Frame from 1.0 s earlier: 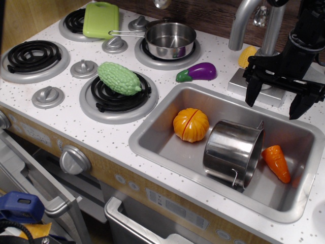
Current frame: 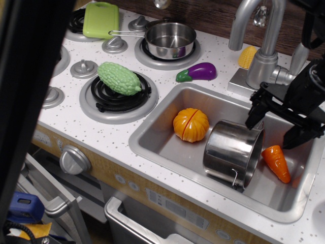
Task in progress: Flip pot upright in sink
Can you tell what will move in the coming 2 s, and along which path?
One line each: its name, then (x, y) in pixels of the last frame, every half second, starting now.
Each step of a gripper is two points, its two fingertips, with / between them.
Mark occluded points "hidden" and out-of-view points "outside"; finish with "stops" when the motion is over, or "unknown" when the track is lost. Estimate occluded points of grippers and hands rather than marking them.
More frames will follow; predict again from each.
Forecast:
steel two-handled pot: (234, 154) (232, 155) (231, 157) (232, 150) (239, 148)
black robot gripper: (248, 128)/(285, 148) (231, 134)/(268, 153) (214, 141)/(251, 158) (202, 147)/(220, 152) (201, 152)/(212, 154)

